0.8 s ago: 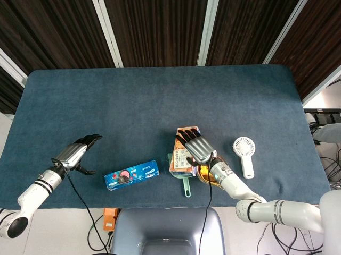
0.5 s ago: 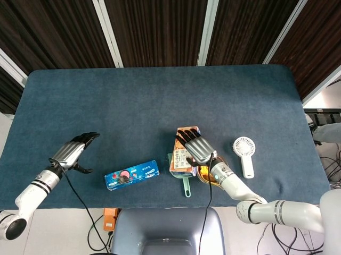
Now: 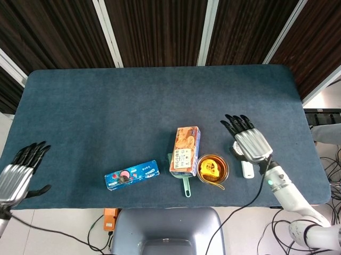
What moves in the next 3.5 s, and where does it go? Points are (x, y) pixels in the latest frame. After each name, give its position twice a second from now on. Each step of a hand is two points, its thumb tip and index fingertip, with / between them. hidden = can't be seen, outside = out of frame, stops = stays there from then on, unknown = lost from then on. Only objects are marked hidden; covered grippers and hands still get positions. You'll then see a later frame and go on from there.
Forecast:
left robot hand: (51, 186)/(50, 146) (39, 211)/(37, 176) (40, 211)/(39, 176) (41, 211)/(40, 176) (41, 211)/(40, 176) (41, 211)/(40, 176) (41, 210)/(38, 175) (42, 208)/(32, 174)
right robot hand: (233, 149)/(221, 121) (257, 159)/(249, 141) (256, 166)/(248, 151) (256, 170)/(249, 158) (258, 171)/(250, 159) (257, 171)/(249, 159) (259, 171)/(253, 156) (272, 173)/(268, 146)

